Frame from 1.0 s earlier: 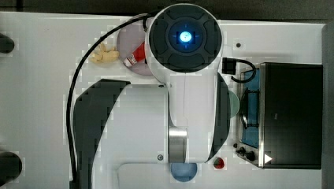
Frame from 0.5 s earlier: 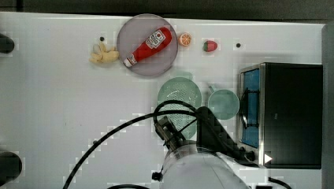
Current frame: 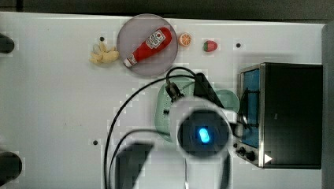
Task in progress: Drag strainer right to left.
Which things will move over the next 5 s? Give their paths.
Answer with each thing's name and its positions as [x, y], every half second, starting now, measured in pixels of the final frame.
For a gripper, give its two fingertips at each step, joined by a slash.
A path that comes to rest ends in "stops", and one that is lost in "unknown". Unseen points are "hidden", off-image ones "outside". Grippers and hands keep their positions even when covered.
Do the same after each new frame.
green oval strainer: [178, 111] [178, 111] [178, 111] [173, 110] [166, 110] [156, 111] [143, 113] [132, 115] [120, 117] [102, 116] [86, 116]
gripper: [191, 121]/[174, 94] [178, 137]/[173, 116] [165, 121]/[164, 100] [161, 122]/[159, 102] [152, 124]/[148, 104] [146, 126]/[144, 105] [128, 127]/[127, 106] [114, 131]/[114, 110] [105, 128]/[105, 107] [83, 126]/[84, 105] [65, 126]/[66, 104]

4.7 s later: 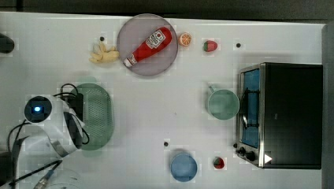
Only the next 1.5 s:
green oval strainer: [91, 117] [82, 116] [76, 115] [71, 113]
gripper: [73, 127]/[73, 106] [65, 125]/[67, 104] [54, 121]/[56, 99] [65, 136]/[63, 115]

